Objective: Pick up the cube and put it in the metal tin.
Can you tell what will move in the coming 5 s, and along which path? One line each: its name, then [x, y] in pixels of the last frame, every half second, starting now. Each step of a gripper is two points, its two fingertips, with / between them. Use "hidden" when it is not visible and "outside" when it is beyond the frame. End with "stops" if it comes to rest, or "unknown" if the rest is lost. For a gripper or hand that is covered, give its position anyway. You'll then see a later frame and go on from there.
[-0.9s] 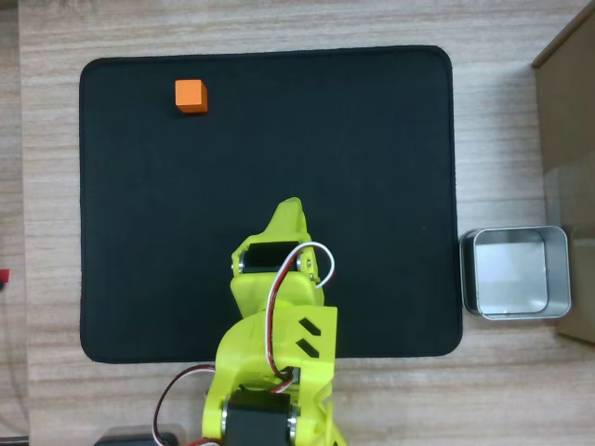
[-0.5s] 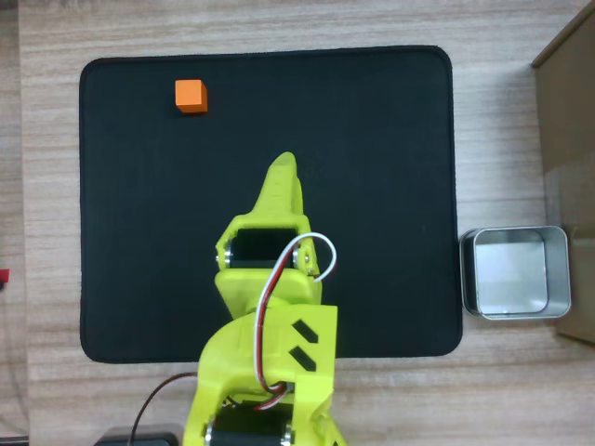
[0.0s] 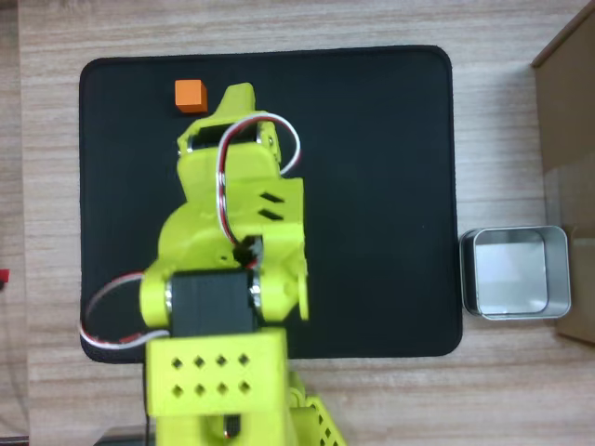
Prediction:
orange cube: [191, 96] hidden hidden hidden hidden hidden hidden [387, 100] [502, 215] hidden hidden
gripper: [252, 124]/[247, 96] [235, 104]/[215, 66] [203, 115]/[190, 78] [203, 120]/[187, 69] [190, 112]/[182, 80] [213, 91]/[210, 76] [254, 56]/[251, 39] [406, 128]/[409, 112] [545, 278]/[553, 265] [533, 272]/[543, 254] [529, 239]/[548, 198]

